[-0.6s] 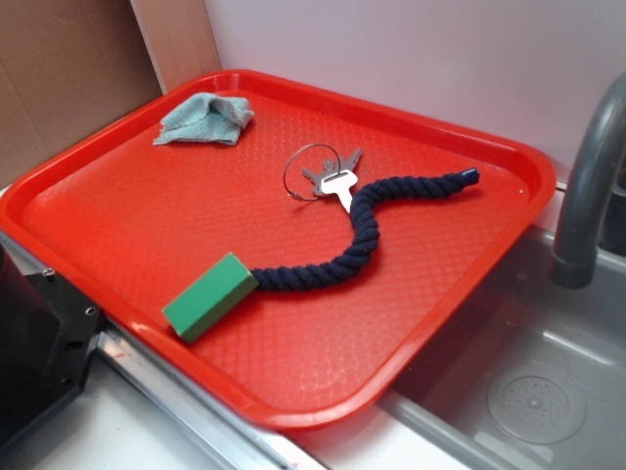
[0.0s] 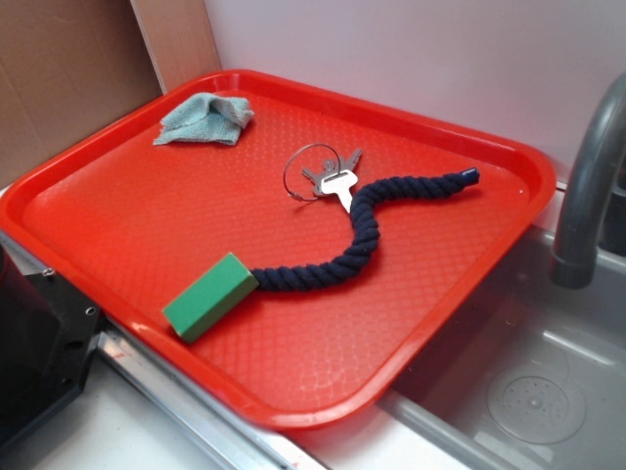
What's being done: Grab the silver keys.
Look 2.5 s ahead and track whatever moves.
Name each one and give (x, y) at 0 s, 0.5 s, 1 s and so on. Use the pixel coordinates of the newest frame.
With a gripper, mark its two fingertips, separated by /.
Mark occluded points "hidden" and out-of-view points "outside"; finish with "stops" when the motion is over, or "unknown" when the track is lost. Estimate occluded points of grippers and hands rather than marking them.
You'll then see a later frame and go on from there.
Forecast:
robot's right gripper: outside outside (260, 41)/(314, 57) (316, 136)/(359, 158) (328, 168)/(357, 189) (314, 160)/(329, 169)

